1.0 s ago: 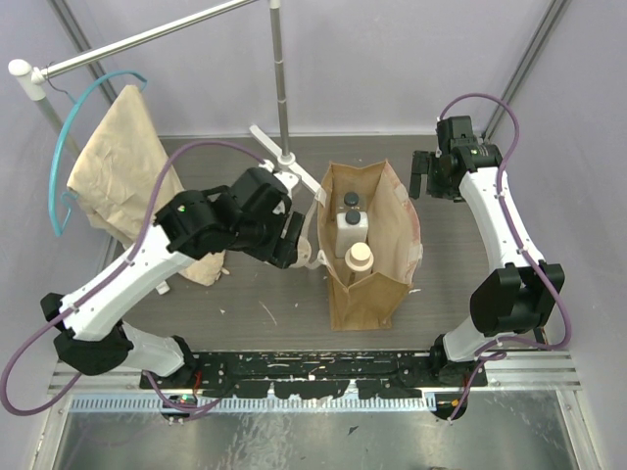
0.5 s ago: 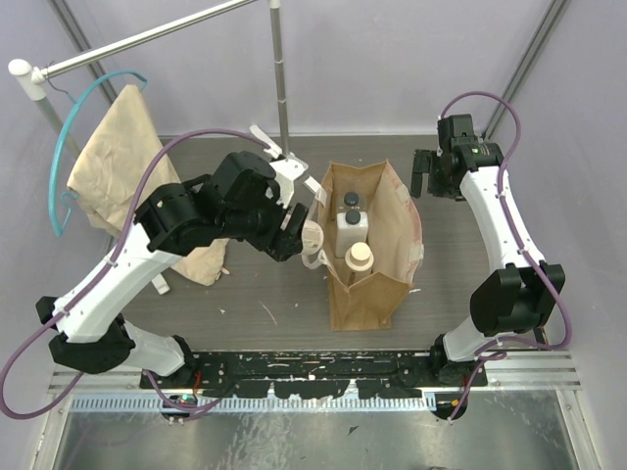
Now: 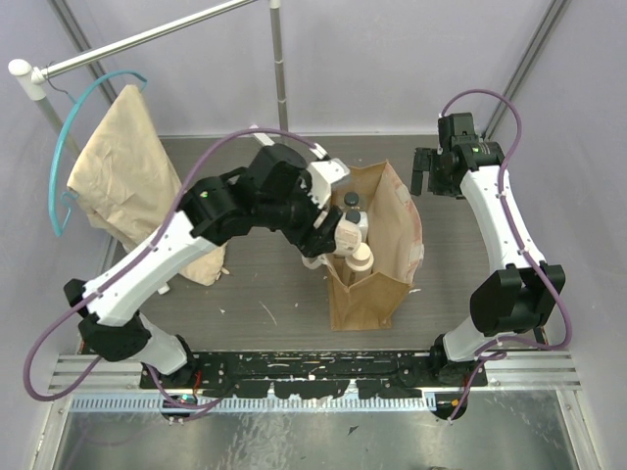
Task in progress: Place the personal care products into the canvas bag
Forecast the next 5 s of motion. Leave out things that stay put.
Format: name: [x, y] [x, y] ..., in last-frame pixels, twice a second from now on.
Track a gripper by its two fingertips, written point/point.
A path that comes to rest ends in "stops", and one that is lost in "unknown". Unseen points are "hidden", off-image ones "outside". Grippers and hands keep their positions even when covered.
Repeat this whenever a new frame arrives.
beige bottle with pinkish cap: [344, 241] [363, 265] [362, 268] [366, 269] [375, 268] [381, 272] hidden hidden hidden [355, 280] [354, 280]
robot's left gripper: [316, 223]/[334, 246] [347, 245]/[358, 268] [339, 252]/[348, 276] [343, 251]/[351, 276] [359, 243]/[366, 269] [366, 256]/[372, 281] [358, 257]/[364, 282] [356, 261]/[362, 286] [358, 261]/[364, 286] [358, 259]/[366, 290] [361, 257]/[369, 289]

